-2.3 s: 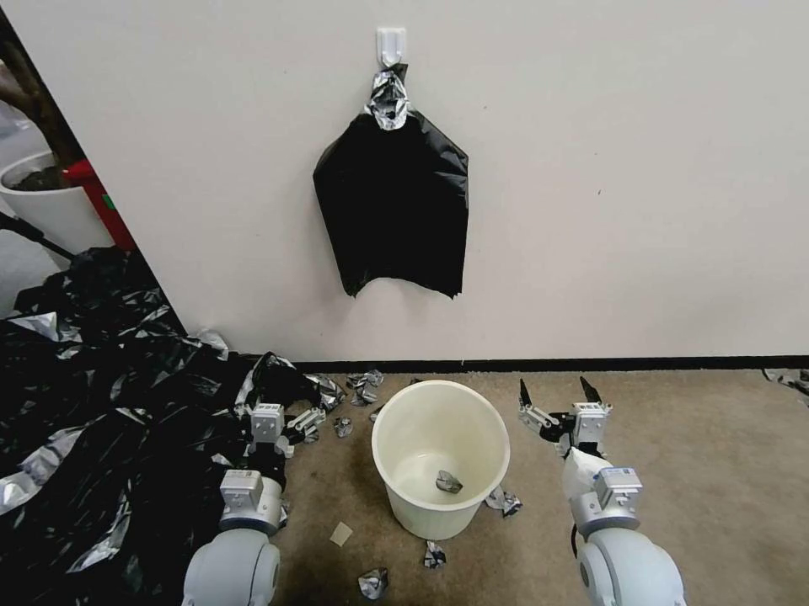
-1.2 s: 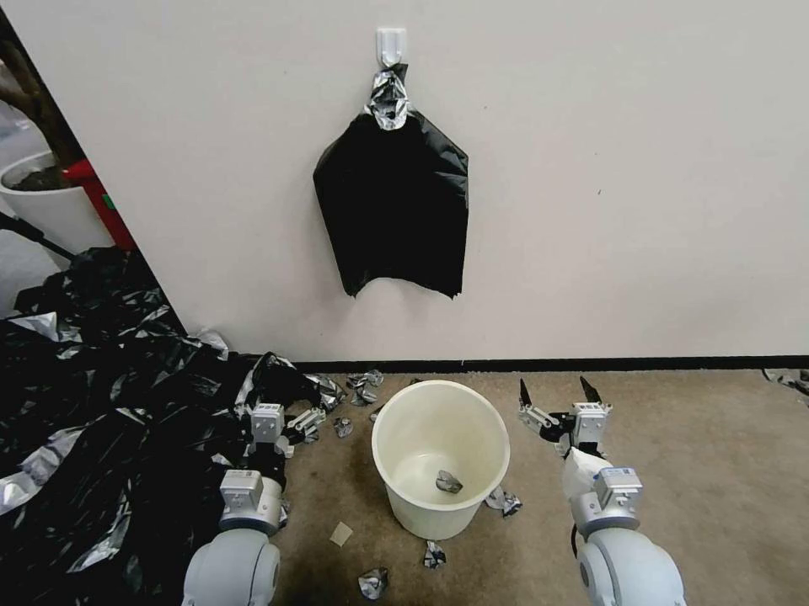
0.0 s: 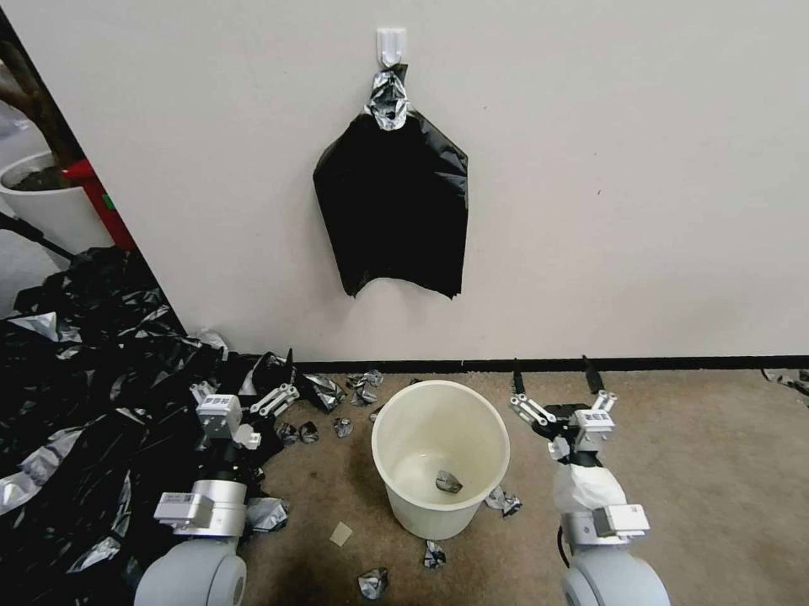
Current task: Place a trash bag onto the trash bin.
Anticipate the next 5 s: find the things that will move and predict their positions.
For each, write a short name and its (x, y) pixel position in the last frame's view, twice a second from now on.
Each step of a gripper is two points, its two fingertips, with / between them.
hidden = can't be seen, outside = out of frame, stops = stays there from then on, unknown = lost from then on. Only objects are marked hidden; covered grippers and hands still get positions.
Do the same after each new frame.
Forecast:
robot's left gripper: (225, 352)/(291, 353) (196, 369)/(260, 354) (188, 384)/(257, 367) (184, 389)/(256, 372) (181, 392)/(254, 376) (183, 396)/(254, 378) (185, 395)/(255, 378) (184, 398)/(253, 379) (187, 392)/(251, 372) (192, 378)/(256, 363) (187, 372)/(253, 358)
robot's right gripper: (582, 358)/(515, 361) (474, 264)/(440, 249) (400, 157)/(380, 117) (403, 121)/(385, 83) (399, 109)/(383, 77) (398, 105)/(391, 92) (387, 106)/(387, 105) (364, 176)/(364, 176) (358, 271)/(358, 271) (368, 291)/(368, 291) (451, 171)/(422, 178)

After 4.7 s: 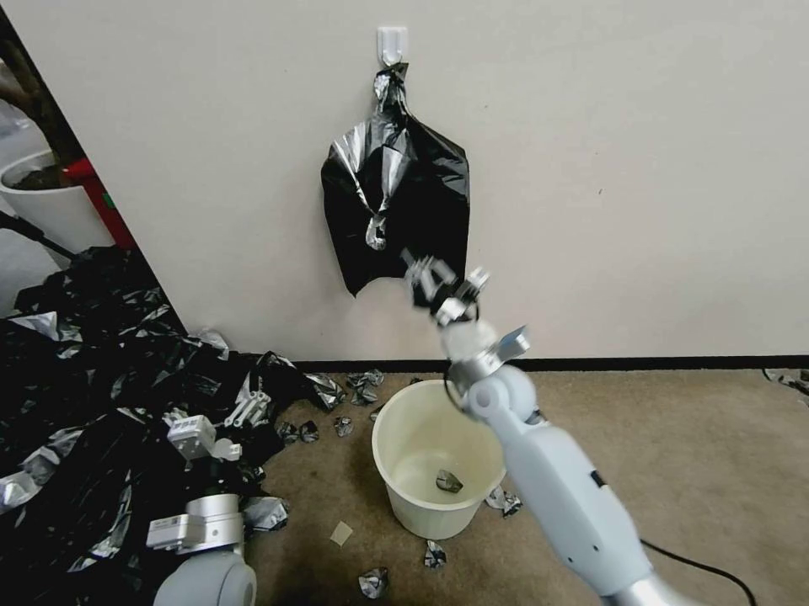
robot's left gripper: (189, 374)/(254, 360) (187, 375)/(253, 361) (170, 379)/(237, 362) (170, 376)/(237, 359) (168, 371)/(234, 354) (184, 333)/(248, 321) (239, 199)/(298, 218) (337, 120)/(378, 161) (361, 154)/(391, 196) (359, 182)/(369, 195) (354, 204)/(354, 204)
robot's right gripper: (406, 221)/(401, 223) (446, 160)/(403, 178) (420, 150)/(365, 191) (407, 161)/(377, 189) (410, 175)/(406, 179) (408, 211)/(408, 211) (429, 208)/(429, 208) (440, 184)/(439, 184) (441, 179)/(441, 179) (442, 177)/(441, 177) (452, 200)/(451, 200)

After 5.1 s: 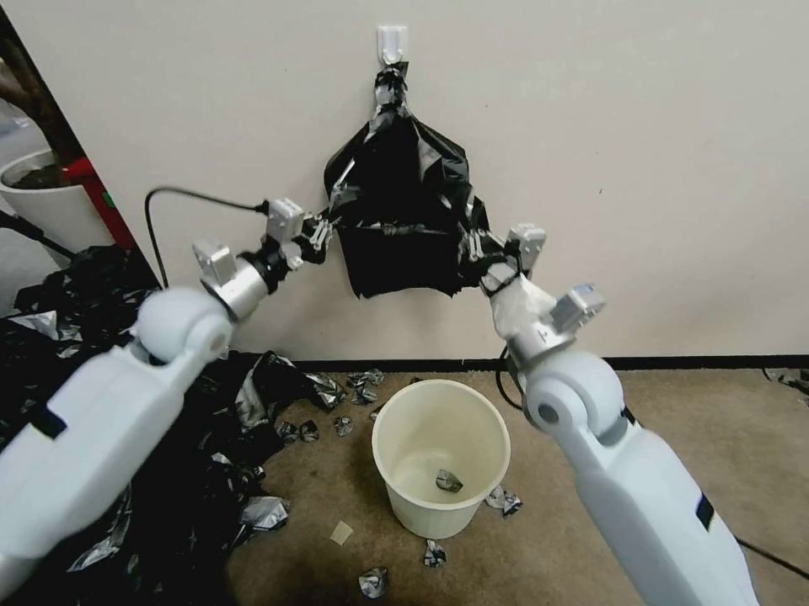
black trash bag: (402, 202) (415, 257) (434, 335) (445, 343) (454, 371) (465, 391) (454, 425) (445, 432) (441, 440) (439, 456) (439, 465)
robot's left gripper: (351, 205)/(351, 205) (362, 252)/(362, 252) (387, 308)/(388, 308) (393, 329)/(393, 329) (414, 369)/(415, 369) (436, 413)/(436, 413) (412, 428)/(412, 428) (383, 430)/(384, 430) (378, 461)/(379, 461) (369, 474)/(369, 474) (362, 487)/(363, 487)
robot's right gripper: (455, 209)/(455, 209) (481, 278)/(481, 278) (499, 323)/(499, 323) (514, 328)/(514, 328) (513, 349)/(513, 349) (514, 366)/(514, 366) (505, 406)/(505, 406) (512, 432)/(512, 432) (508, 460)/(508, 460) (505, 484)/(505, 484) (505, 498)/(505, 498)

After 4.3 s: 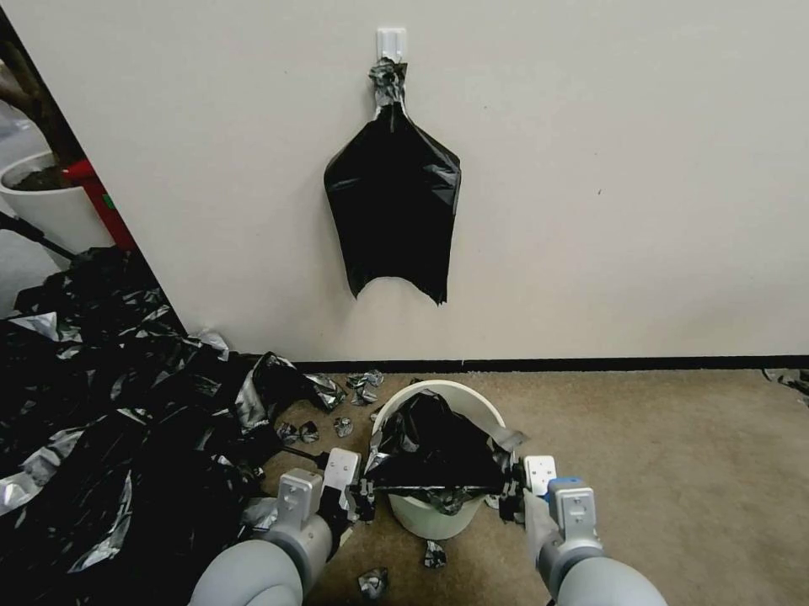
black trash bag: (439, 452) (439, 461) (439, 470) (440, 480) (444, 486) (442, 484) (442, 481) (440, 483) (441, 485) (410, 476) (404, 448)
cream plastic trash bin: (440, 457) (440, 457) (441, 456) (441, 456) (440, 457) (440, 457) (440, 457) (440, 457) (440, 457) (424, 453) (435, 443)
robot's left gripper: (375, 471)/(375, 471) (365, 482)/(365, 482) (362, 490)/(362, 490) (373, 488)/(373, 488) (366, 492)/(375, 495) (332, 484)/(371, 498) (316, 460)/(359, 493) (335, 438)/(371, 479) (305, 357)/(346, 374) (277, 343)/(323, 346) (271, 343)/(318, 343)
robot's right gripper: (507, 472)/(507, 472) (503, 494)/(503, 494) (507, 497)/(506, 497) (514, 493)/(514, 493) (527, 497)/(506, 501) (546, 503)/(489, 518) (544, 444)/(482, 457) (505, 383)/(458, 399) (473, 379)/(445, 398) (462, 393)/(453, 399) (497, 419)/(494, 419)

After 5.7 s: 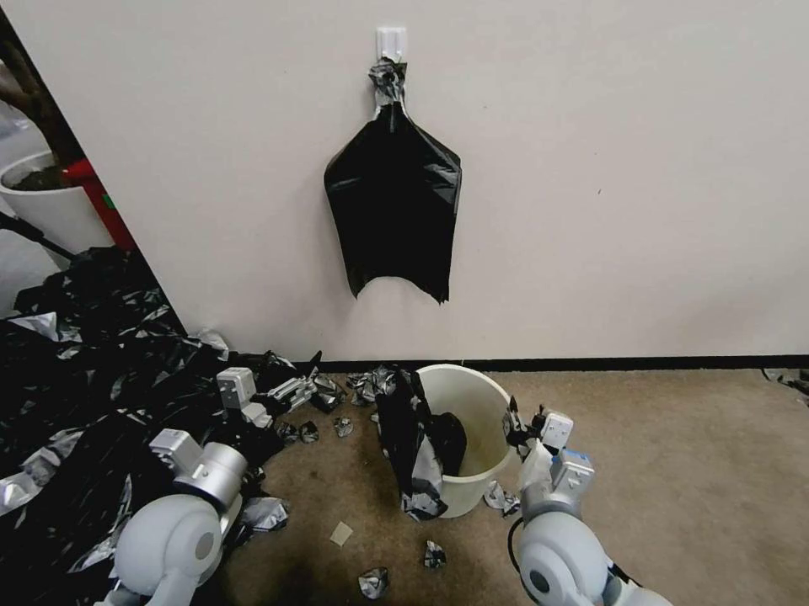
black trash bag: (415, 434) (413, 434) (413, 434) (412, 433) (412, 433) (412, 434) (415, 436) (418, 418) (413, 397) (404, 383) (395, 369)
cream plastic trash bin: (450, 439) (450, 439) (450, 439) (450, 439) (450, 439) (450, 441) (447, 453) (429, 455) (412, 434) (402, 407) (391, 380)
robot's left gripper: (273, 356)/(322, 355) (244, 353)/(293, 346) (239, 358)/(287, 351) (312, 390)/(357, 387) (362, 422)/(406, 415) (388, 431)/(422, 426) (390, 437)/(400, 436) (377, 436)/(380, 436) (358, 376)/(360, 376) (339, 356)/(341, 355) (331, 352)/(334, 351)
robot's right gripper: (537, 412)/(512, 403) (445, 394)/(394, 410) (432, 414)/(408, 423) (433, 412)/(433, 412) (436, 411)/(436, 411) (436, 411)/(436, 411) (439, 404)/(439, 404) (476, 378)/(475, 378) (474, 417)/(474, 417) (460, 419)/(460, 419) (462, 403)/(449, 406)

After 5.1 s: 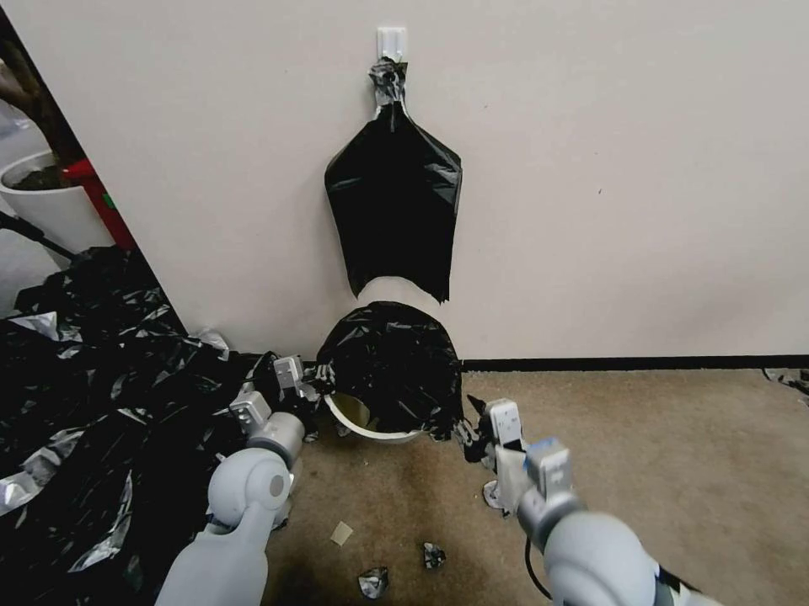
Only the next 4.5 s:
black trash bag: (393, 366) (397, 365) (404, 365) (408, 365) (404, 373) (402, 379) (410, 369) (411, 368) (402, 380) (399, 381)
cream plastic trash bin: (389, 375) (394, 375) (402, 375) (406, 375) (404, 375) (404, 374) (410, 367) (411, 367) (402, 376) (399, 377)
robot's left gripper: (333, 353)/(335, 352) (337, 352)/(340, 352) (344, 351)/(347, 350) (347, 354)/(350, 353) (346, 353)/(349, 352) (345, 350)/(348, 349) (354, 352)/(357, 351) (357, 353)/(360, 352) (348, 355)/(350, 354) (350, 358)/(353, 357)
robot's right gripper: (468, 399)/(450, 405) (446, 389)/(406, 433) (451, 392)/(425, 419) (422, 396)/(421, 398) (389, 425)/(388, 425) (369, 457)/(369, 457) (419, 430)/(419, 430) (428, 426)/(428, 426) (412, 464)/(404, 497) (410, 388)/(382, 439)

